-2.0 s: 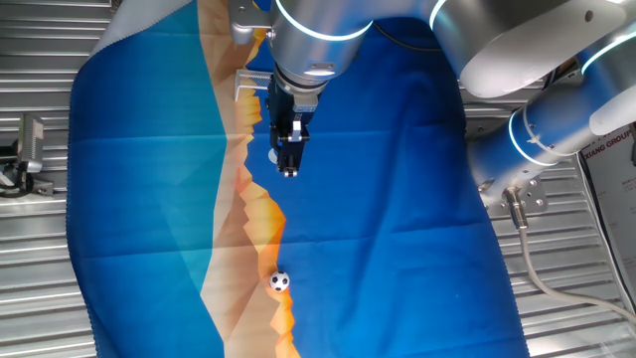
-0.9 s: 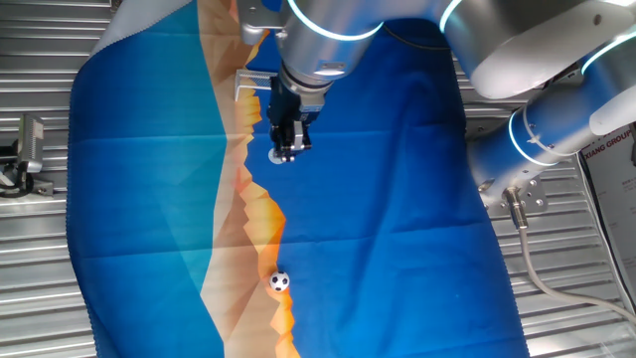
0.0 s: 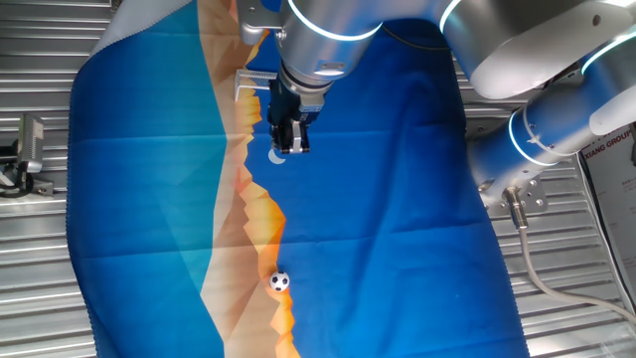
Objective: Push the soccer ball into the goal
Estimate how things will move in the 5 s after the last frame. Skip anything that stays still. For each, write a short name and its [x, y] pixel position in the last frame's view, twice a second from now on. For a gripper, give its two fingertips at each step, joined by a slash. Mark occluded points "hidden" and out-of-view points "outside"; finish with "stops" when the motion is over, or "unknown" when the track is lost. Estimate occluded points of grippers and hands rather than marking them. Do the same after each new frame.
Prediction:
gripper: [277, 144]/[276, 142] [277, 144]/[277, 142] [277, 143]/[277, 142] [277, 144]/[277, 142] [284, 166]/[284, 166] [283, 166]/[283, 166] [284, 166]/[284, 166] [284, 166]/[284, 166] [283, 166]/[283, 166] [282, 169]/[282, 169] [275, 178]/[275, 178]

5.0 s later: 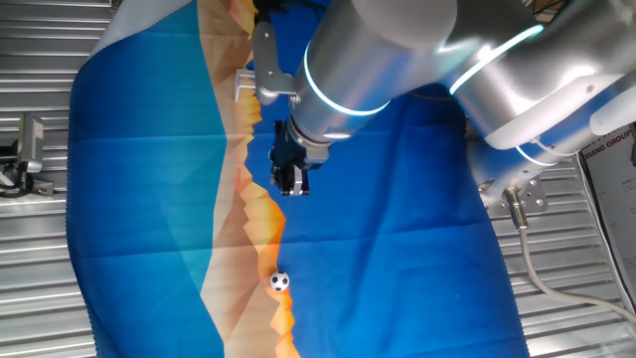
gripper: [274, 179]/[274, 179] [274, 185]/[274, 185] [269, 195]/[269, 195] stops

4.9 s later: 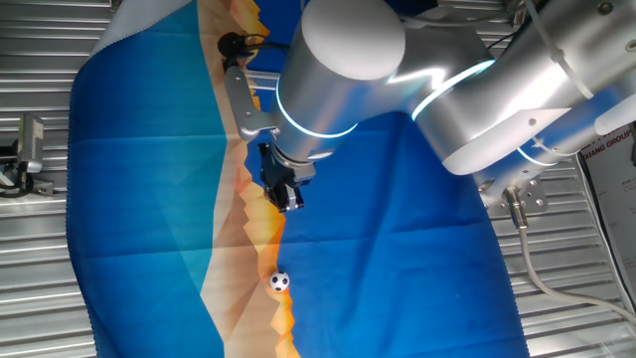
gripper: [269, 194]/[269, 194] [270, 194]/[270, 194] [269, 195]/[269, 195] [270, 195]/[270, 195] [270, 194]/[270, 194] [272, 193]/[272, 193] [272, 193]/[272, 193] [275, 192]/[275, 192] [276, 192]/[276, 192] [277, 193]/[277, 193] [286, 195]/[286, 195]

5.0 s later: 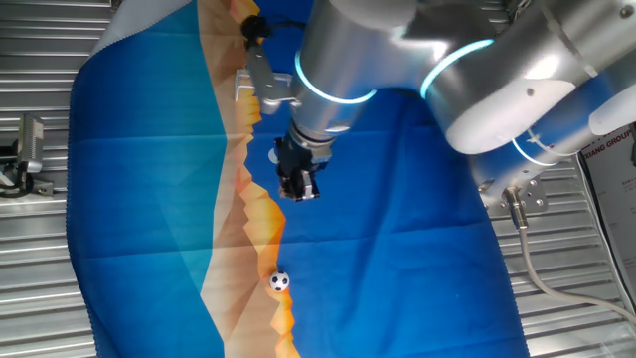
gripper: [286, 195]/[286, 195] [290, 225]/[290, 225] [289, 268]/[289, 268] [293, 297]/[293, 297] [293, 298]/[293, 298] [288, 303]/[288, 303] [283, 309]/[283, 309] stops

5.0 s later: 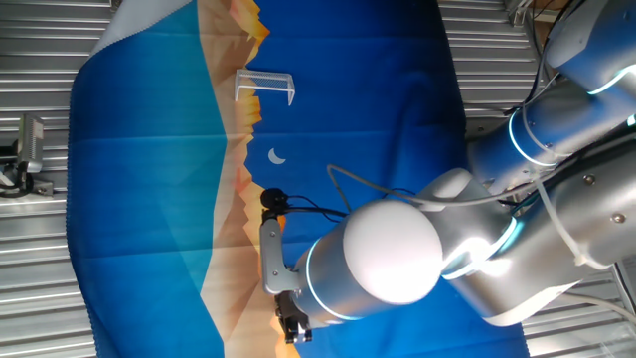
small black and white soccer ball: hidden hidden hidden hidden [280, 263] hidden hidden hidden hidden [279, 228] hidden
gripper: [280, 308]/[280, 308] [280, 304]/[280, 304] [280, 304]/[280, 304] [280, 299]/[280, 299] [284, 276]/[284, 276] [282, 278]/[282, 278] [281, 270]/[281, 270] [276, 267]/[276, 267] [273, 268]/[273, 268] [280, 241]/[280, 241] [278, 236]/[278, 236]

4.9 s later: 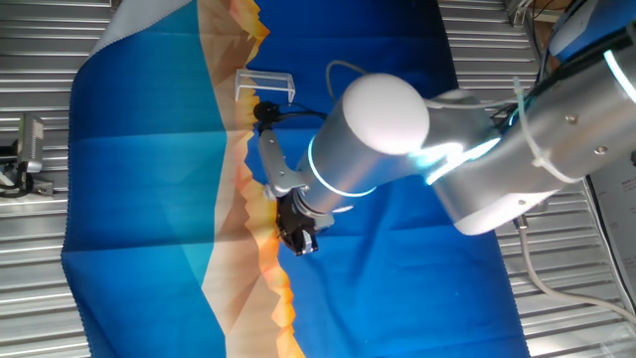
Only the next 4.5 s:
gripper: [280, 236]/[280, 236] [276, 228]/[276, 228] [275, 225]/[275, 225] [281, 215]/[281, 215] [277, 213]/[277, 213] [273, 207]/[273, 207] [280, 199]/[280, 199] stops

